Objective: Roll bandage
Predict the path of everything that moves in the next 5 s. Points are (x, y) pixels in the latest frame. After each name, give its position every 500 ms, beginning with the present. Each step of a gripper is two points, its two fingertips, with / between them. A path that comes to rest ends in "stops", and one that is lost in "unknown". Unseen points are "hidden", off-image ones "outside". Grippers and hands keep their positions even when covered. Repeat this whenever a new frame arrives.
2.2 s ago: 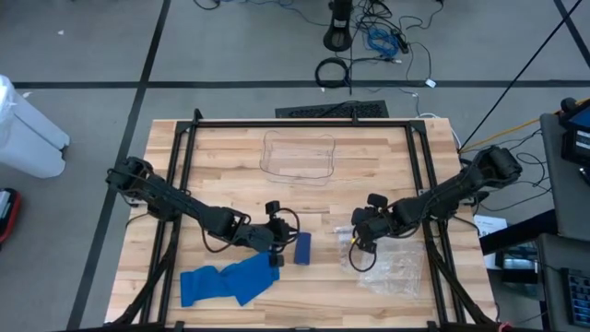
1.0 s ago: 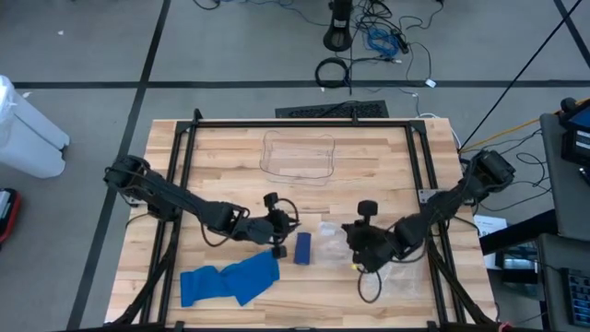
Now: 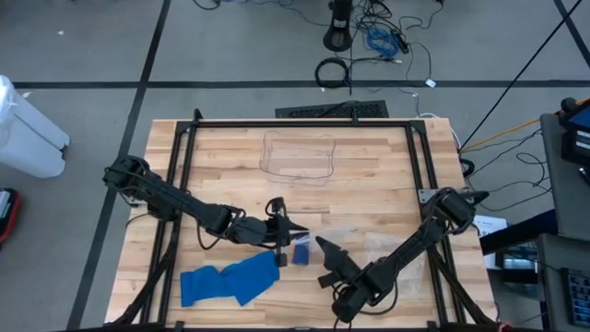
clear plastic zip bag: (324, 238) (323, 238) (321, 238) (321, 237) (320, 238) (317, 228) (312, 216) (312, 216) (307, 210) stops
robot's left gripper: (308, 229)/(308, 232) (308, 232)/(309, 236) (310, 223)/(311, 235) (312, 227)/(312, 235) (310, 228)/(310, 233) (308, 220)/(308, 220) (302, 223)/(302, 223) (297, 213)/(297, 213) (288, 210)/(288, 210) stops
robot's right gripper: (317, 236)/(317, 236) (318, 234)/(318, 234) (318, 234)/(318, 234) (319, 236)/(319, 236) (319, 236)/(319, 236) (316, 240)/(316, 240) (311, 232)/(311, 232) (310, 249)/(312, 242) (310, 273)/(312, 260) (303, 266)/(303, 256) (304, 255)/(304, 245)

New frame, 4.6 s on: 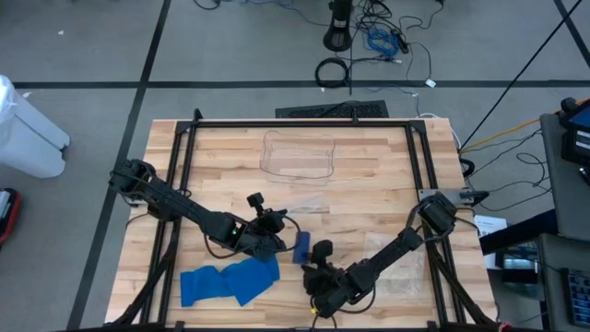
dark blue bandage roll: (301, 247) (303, 242) (302, 236) (301, 231) (304, 236) stops
clear plastic zip bag: (304, 208) (304, 210) (304, 212) (303, 214) (303, 215) (303, 216) (304, 217) (304, 218) (304, 219) (305, 225) (306, 231)
robot's left gripper: (286, 210)/(286, 210) (286, 210)/(286, 210) (287, 212)/(287, 212) (287, 215)/(287, 215) (286, 214)/(286, 214) (286, 214)/(286, 214) (288, 216)/(288, 216) (291, 222)/(291, 222) (295, 232)/(295, 232) (301, 246)/(301, 246) (306, 249)/(306, 249)
robot's right gripper: (302, 263)/(303, 253) (306, 253)/(306, 244) (306, 244)/(307, 237) (306, 236)/(306, 236) (314, 249)/(314, 249) (316, 236)/(316, 236) (314, 234)/(314, 234) (319, 230)/(319, 230) (313, 236)/(313, 236) stops

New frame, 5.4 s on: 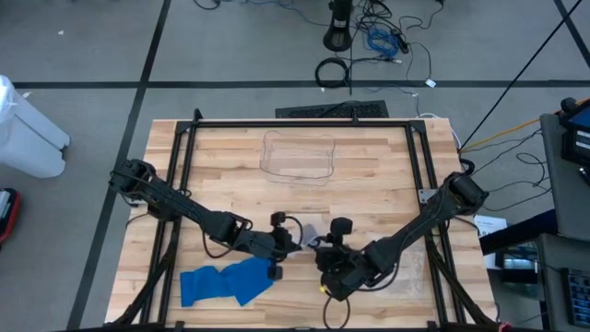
dark blue bandage roll: (308, 235) (313, 245) (315, 247) (318, 249) (311, 246) (306, 245) (305, 249) (304, 252) (303, 255) (305, 250) (306, 250)
clear plastic zip bag: (307, 235) (313, 244) (314, 247) (317, 249) (312, 247) (308, 247) stops
robot's right gripper: (314, 245)/(316, 235) (320, 262)/(320, 248) (320, 266)/(320, 245) (322, 253)/(323, 240) (323, 248)/(323, 247) (321, 247)/(321, 247) (319, 249)/(319, 249) (314, 256)/(314, 249) (311, 258)/(312, 252) (310, 254)/(312, 247) (313, 257)/(315, 246)

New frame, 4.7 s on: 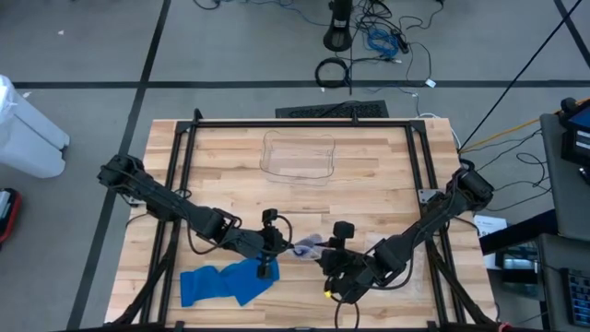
dark blue bandage roll: (306, 246) (306, 252) (305, 258) (301, 249) (303, 253) (302, 254) (304, 253) (305, 253) (305, 253) (310, 261) (308, 257)
robot's left gripper: (293, 246)/(293, 246) (294, 244)/(294, 244) (296, 243)/(295, 250) (284, 238)/(284, 251) (277, 230)/(277, 243) (280, 238)/(280, 245) (280, 240)/(280, 243) (280, 241)/(280, 242) (280, 241)/(280, 242) (283, 248)/(283, 248) (287, 249)/(287, 249)
robot's right gripper: (313, 254)/(315, 244) (312, 256)/(314, 249) (313, 252)/(313, 252) (314, 251)/(314, 251) (316, 252)/(316, 252) (316, 253)/(316, 253) (316, 252)/(316, 252) (318, 253)/(318, 253) (318, 255)/(318, 255) (319, 260)/(319, 256) (304, 263)/(306, 250)

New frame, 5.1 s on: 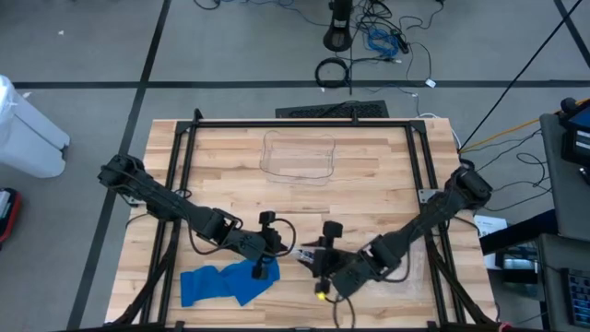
robot's left gripper: (287, 249)/(287, 249) (287, 249)/(287, 249) (287, 249)/(287, 249) (286, 249)/(286, 249) (287, 246)/(287, 246) (292, 245)/(291, 256) (299, 242)/(297, 255) (297, 254)/(297, 254) stops
robot's right gripper: (298, 257)/(301, 244) (289, 254)/(290, 244) (289, 248)/(289, 248) (292, 249)/(292, 249) (298, 251)/(298, 251) (297, 248)/(297, 248) (296, 250)/(296, 250) (295, 254)/(295, 253) (303, 256)/(303, 255) (312, 257)/(312, 257) (317, 257)/(317, 257)

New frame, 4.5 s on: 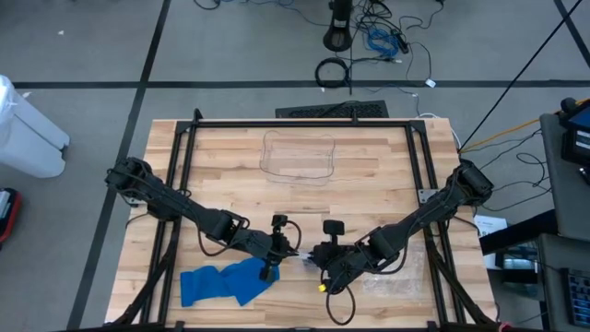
dark blue bandage roll: (310, 261) (304, 258) (299, 255) (298, 255) (298, 255) (297, 255) (297, 255) (297, 255) (293, 252) stops
clear plastic zip bag: (311, 259) (306, 257) (301, 255) (301, 255) (301, 255) (300, 255) (300, 255) stops
robot's left gripper: (297, 254)/(297, 254) (297, 254)/(297, 254) (291, 250)/(291, 250) (289, 250)/(289, 250) (290, 250)/(290, 250) (290, 250)/(290, 250) (289, 250)/(289, 250) (289, 249)/(289, 249) (286, 245)/(286, 245) stops
robot's right gripper: (312, 257)/(312, 257) (317, 257)/(317, 257) (320, 256)/(320, 256) (320, 258)/(320, 258) (311, 262)/(312, 249) (306, 252)/(307, 244) (308, 249)/(308, 249) (316, 255)/(316, 254) (324, 257)/(324, 256) stops

